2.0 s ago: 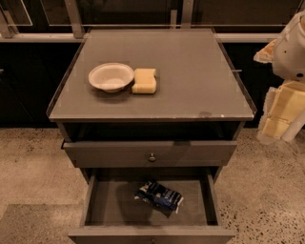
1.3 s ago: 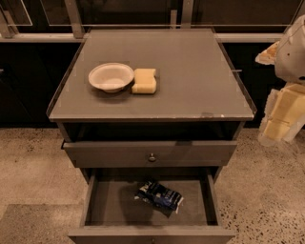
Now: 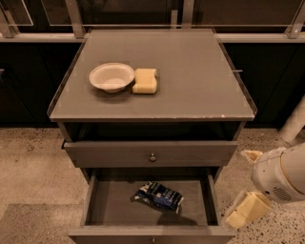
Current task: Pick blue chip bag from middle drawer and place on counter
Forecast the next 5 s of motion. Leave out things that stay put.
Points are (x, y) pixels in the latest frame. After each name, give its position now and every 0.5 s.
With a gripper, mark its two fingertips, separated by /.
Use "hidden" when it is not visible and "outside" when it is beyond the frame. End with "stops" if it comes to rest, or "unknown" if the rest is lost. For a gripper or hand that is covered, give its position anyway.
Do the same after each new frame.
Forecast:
robot gripper: (227, 225)/(242, 153) (218, 219)/(244, 162) (206, 213)/(238, 168) (198, 211)/(231, 174) (182, 217)/(214, 181) (167, 221)/(199, 184) (169, 221)/(201, 186) (160, 221)/(191, 187) (151, 223)/(183, 188) (148, 223)/(179, 187) (148, 221)/(177, 187)

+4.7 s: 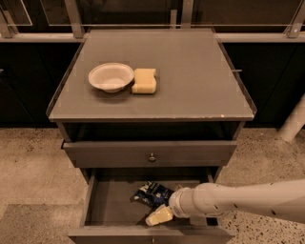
blue chip bag: (160, 196) (160, 196) (160, 196) (158, 197) (156, 199) (155, 200) (159, 199) (167, 199) (179, 201) (181, 193) (181, 188)
robot gripper: (147, 223)/(178, 186) (148, 220)/(176, 187) (149, 216)/(175, 187) (152, 211)/(170, 191) (156, 204)/(163, 197) (156, 204)/(162, 198) (161, 203)/(166, 197) (169, 203)/(175, 197) (183, 206)/(190, 198) (185, 199)/(192, 190) (186, 194)/(193, 184)

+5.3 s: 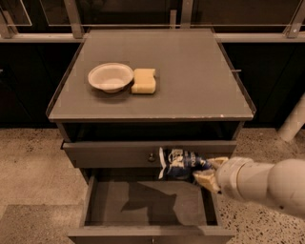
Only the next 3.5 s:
blue chip bag: (186, 167) (191, 139) (195, 132) (196, 106) (196, 85) (197, 79) (197, 77) (196, 79)
robot gripper: (193, 174)/(201, 163) (198, 145)/(207, 131) (202, 138)/(211, 124) (204, 111)/(213, 98) (201, 89)/(210, 77) (201, 82)/(210, 72) (201, 80)/(210, 70) (199, 81)/(208, 71)

